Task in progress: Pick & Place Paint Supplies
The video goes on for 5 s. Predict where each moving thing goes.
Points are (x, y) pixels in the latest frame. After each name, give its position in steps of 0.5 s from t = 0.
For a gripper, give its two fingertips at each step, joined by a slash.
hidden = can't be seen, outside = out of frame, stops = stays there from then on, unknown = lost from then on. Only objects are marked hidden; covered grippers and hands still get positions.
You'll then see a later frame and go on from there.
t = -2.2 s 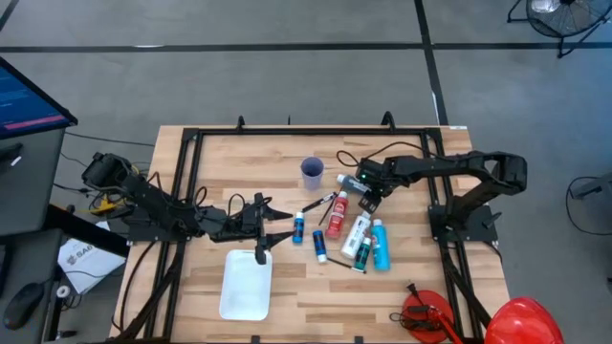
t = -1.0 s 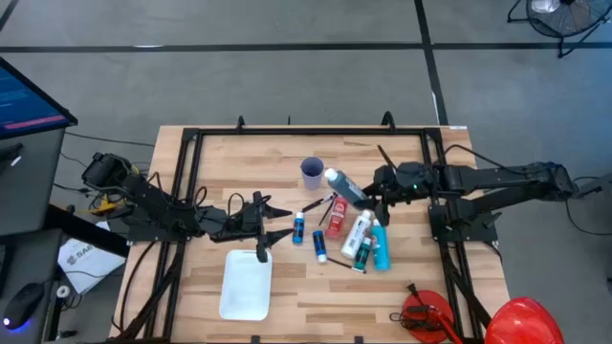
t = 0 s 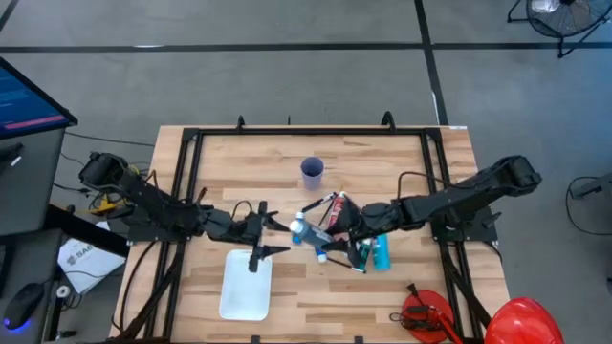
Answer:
gray paint bottle: (313, 235) (302, 249) (296, 247) (292, 241) (289, 236) (289, 234) (289, 234) (283, 240) (267, 253) (257, 264) (256, 264)
robot's left gripper: (293, 230)/(291, 246) (287, 242)/(281, 262) (288, 233)/(285, 254) (288, 232)/(285, 252) (289, 226)/(287, 246) (296, 223)/(295, 242) (296, 226)/(295, 242) (288, 229)/(288, 241) (272, 245)/(273, 259) (268, 255)/(272, 267) (267, 252)/(271, 264)
robot's right gripper: (321, 248)/(320, 238) (309, 263)/(308, 251) (304, 252)/(304, 241) (299, 250)/(299, 239) (297, 246)/(297, 235) (296, 244)/(297, 233) (298, 245)/(298, 234) (300, 252)/(300, 237) (304, 255)/(304, 238) stops

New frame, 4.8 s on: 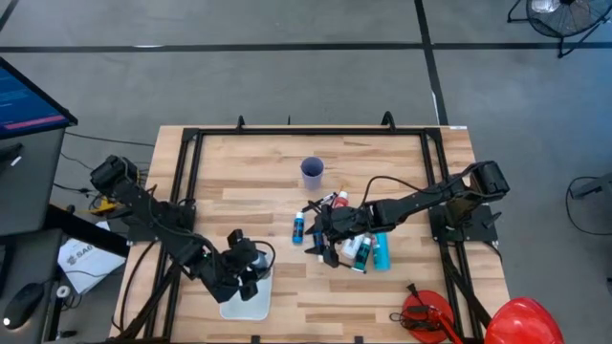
gray paint bottle: (255, 265) (256, 263) (256, 261) (255, 273) (254, 286) (255, 293) (256, 300) (256, 307) stops
robot's left gripper: (267, 255)/(270, 267) (265, 250)/(269, 262) (267, 250)/(271, 261) (267, 256)/(271, 267) (264, 278)/(266, 291) (263, 290)/(264, 304) (266, 295)/(267, 310) (264, 297)/(264, 318) (257, 301)/(255, 323) (260, 274)/(260, 298) (278, 228)/(286, 248)
robot's right gripper: (305, 251)/(305, 234) (305, 251)/(305, 234) (305, 251)/(305, 234) (304, 250)/(305, 233) (305, 250)/(305, 233) (305, 249)/(305, 232) (304, 249)/(305, 232) (304, 249)/(305, 232) (305, 249)/(305, 232) (312, 250)/(313, 232) (324, 243)/(325, 226)

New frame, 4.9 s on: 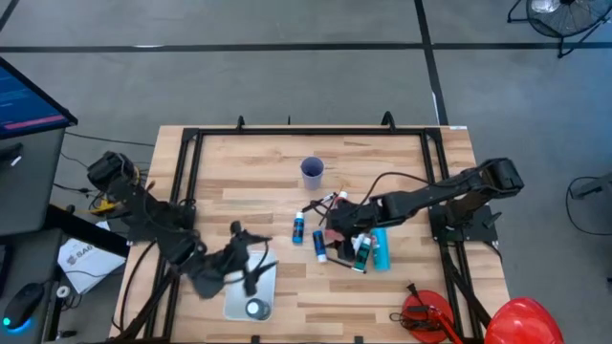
red paint bottle: (337, 215) (337, 215) (337, 215) (337, 215) (337, 215) (332, 216) (317, 215) stops
small light blue paint bottle: (298, 228) (298, 228) (298, 228) (298, 228) (298, 228) (298, 228) (294, 227) (285, 226) (292, 227) stops
thin black paintbrush: (328, 209) (328, 209) (328, 209) (328, 209) (328, 209) (328, 209) (314, 198) stops
robot's left gripper: (274, 237)/(281, 258) (283, 253)/(283, 274) (280, 245)/(281, 265) stops
robot's right gripper: (325, 246)/(325, 229) (329, 234)/(337, 220) (335, 225)/(347, 218) (334, 219)/(345, 214) (334, 224)/(346, 221) (326, 224)/(339, 222) (322, 227)/(336, 223) (308, 220)/(314, 210) (316, 222)/(328, 215) (317, 216)/(333, 218) (308, 218)/(323, 222)

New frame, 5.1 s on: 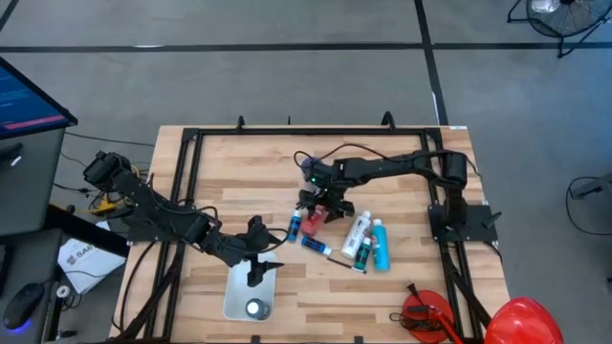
red paint bottle: (318, 213) (323, 217) (336, 222) (353, 219) (360, 217) stops
purple cup: (312, 172) (311, 171) (311, 170) (311, 170) (311, 172) (314, 178) (308, 181) (300, 174) (294, 168) (295, 169) (304, 178)
white paint bottle: (356, 235) (356, 235) (358, 236) (370, 239) (389, 242) (402, 244) stops
large turquoise paint bottle: (380, 246) (380, 246) (382, 246) (396, 246) (416, 247) (427, 247) stops
small green paint bottle: (362, 254) (362, 254) (365, 255) (382, 259) (403, 263) (416, 265) stops
robot's left gripper: (283, 243)/(284, 264) (284, 243)/(285, 264) (284, 243)/(285, 264) (284, 243)/(285, 264) (284, 243)/(285, 264) (284, 244)/(285, 264) (284, 244)/(285, 264) (284, 243)/(285, 264) (284, 243)/(285, 264) (284, 243)/(285, 263) (264, 222)/(269, 241)
robot's right gripper: (309, 217)/(324, 221) (313, 211)/(329, 215) (334, 221)/(350, 222) (346, 215)/(360, 209) (349, 221)/(359, 210) (362, 227)/(363, 212) (358, 227)/(360, 212) (358, 227)/(360, 212) (350, 224)/(354, 209) (310, 181)/(319, 167) (314, 183)/(323, 170)

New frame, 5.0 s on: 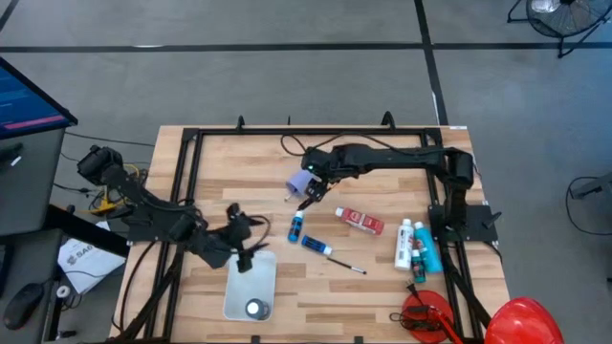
thin black paintbrush: (317, 199) hidden hidden hidden hidden (338, 212) stops
robot's left gripper: (264, 222)/(269, 241) (250, 206)/(255, 219) stops
robot's right gripper: (314, 183)/(323, 170) (305, 186)/(312, 170) (307, 200)/(316, 186) (298, 196)/(309, 184) (294, 200)/(304, 187) (297, 193)/(308, 181) (305, 190)/(316, 178) (302, 193)/(314, 182) (303, 190)/(315, 179) (308, 192)/(320, 182) (310, 193)/(320, 184)

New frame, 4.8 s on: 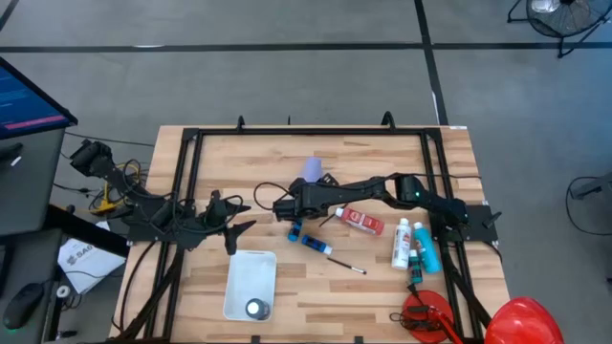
purple cup: (312, 176) (308, 175) (299, 179) (302, 170) (305, 161) (301, 174) (307, 186) (317, 184) (324, 173) (328, 168) (330, 172)
robot's right gripper: (310, 194)/(321, 183) (314, 189)/(317, 186) (319, 187)/(319, 186) (317, 184)/(317, 184) (325, 165)/(325, 165) (320, 178)/(320, 178) (324, 193)/(324, 193) (331, 201)/(331, 201) (337, 176)/(337, 176) (342, 175)/(342, 175) (342, 178)/(342, 178)

